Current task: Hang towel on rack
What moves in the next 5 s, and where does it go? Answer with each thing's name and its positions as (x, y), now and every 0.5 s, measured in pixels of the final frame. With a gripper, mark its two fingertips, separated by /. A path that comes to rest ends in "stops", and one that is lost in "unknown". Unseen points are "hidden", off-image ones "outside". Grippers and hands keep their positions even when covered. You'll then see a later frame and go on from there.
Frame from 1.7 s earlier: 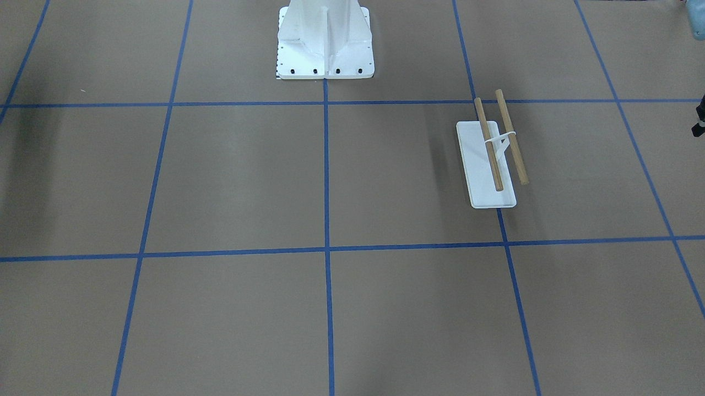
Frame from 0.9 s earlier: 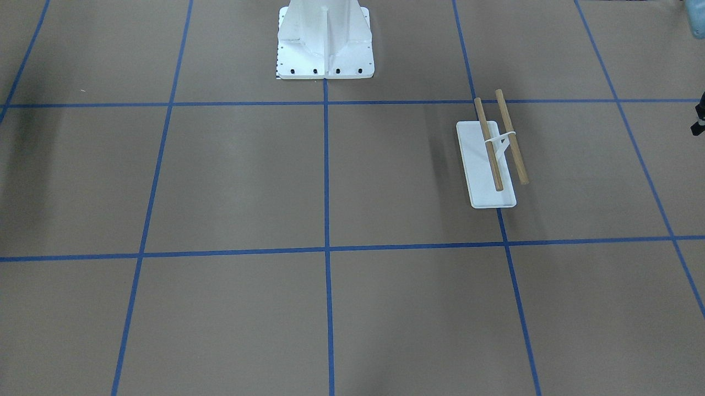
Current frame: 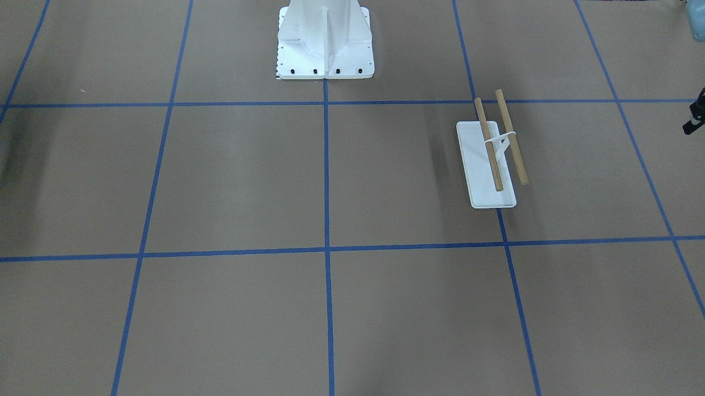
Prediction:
blue and grey towel: hidden hidden hidden hidden hidden hidden hidden hidden hidden (47, 259) (175, 230)
robot's left gripper: outside/(687, 131) outside/(681, 133) outside/(682, 136) outside/(683, 137) outside/(683, 137) outside/(682, 136) outside/(681, 136) outside/(681, 136) outside/(670, 151) (612, 156)/(586, 168) (500, 152)/(480, 173)
robot's right gripper: outside outside outside outside outside outside outside outside outside (4, 232)/(3, 231) (153, 198)/(153, 197)

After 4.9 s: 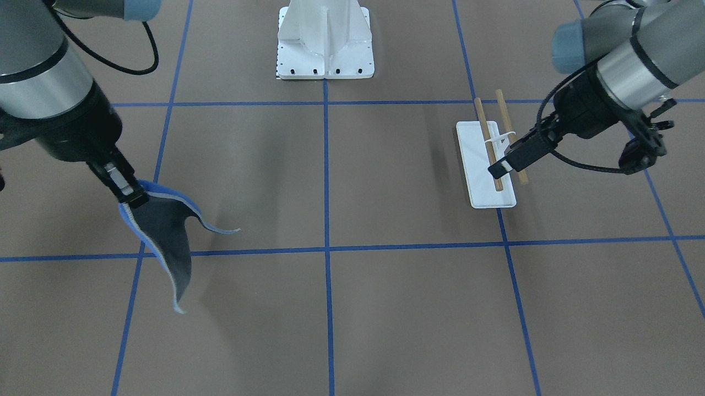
blue and grey towel: (167, 231) (229, 222) (290, 214) (317, 197) (332, 188) (336, 186) (354, 178) (385, 165) (417, 151) (453, 140) (492, 131)
robot's left gripper: (514, 151)/(494, 172) (412, 154)/(404, 185) (378, 158)/(379, 191) (369, 159)/(371, 193) (359, 153)/(358, 186) (352, 153)/(351, 180) (348, 167)/(348, 168) (358, 160)/(358, 161) (408, 130)/(408, 130) (476, 107)/(476, 107) (531, 116)/(530, 117)
robot's right gripper: (139, 202)/(138, 201) (230, 183)/(230, 182) (284, 179)/(283, 178) (312, 156)/(311, 155) (330, 144)/(329, 143) (332, 140)/(331, 139) (326, 141)/(324, 140) (307, 141)/(278, 127) (222, 154)/(185, 137) (177, 172)/(136, 155) (172, 176)/(131, 158)

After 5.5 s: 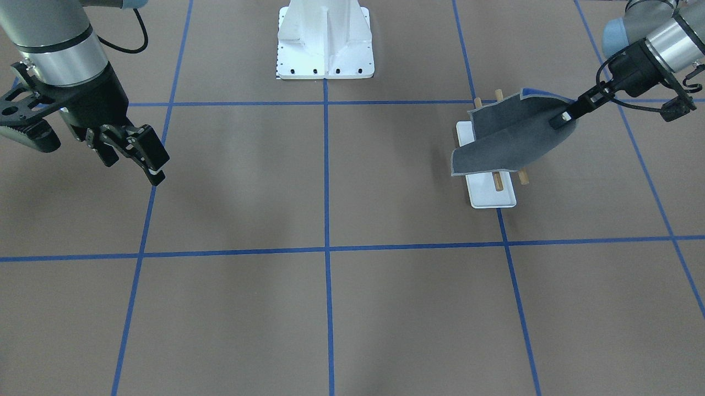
blue and grey towel: (511, 134) (517, 139) (515, 146) (512, 152) (507, 154) (501, 156) stops
robot's left gripper: (552, 124)/(552, 124) (560, 127)/(560, 127) (563, 132)/(563, 132) (566, 133)/(564, 136) (581, 128)/(572, 140) (644, 144)/(635, 151) outside outside outside outside outside
robot's right gripper: (158, 182)/(115, 165) (123, 185)/(75, 172) (54, 178)/(1, 170) outside outside outside outside outside outside outside outside

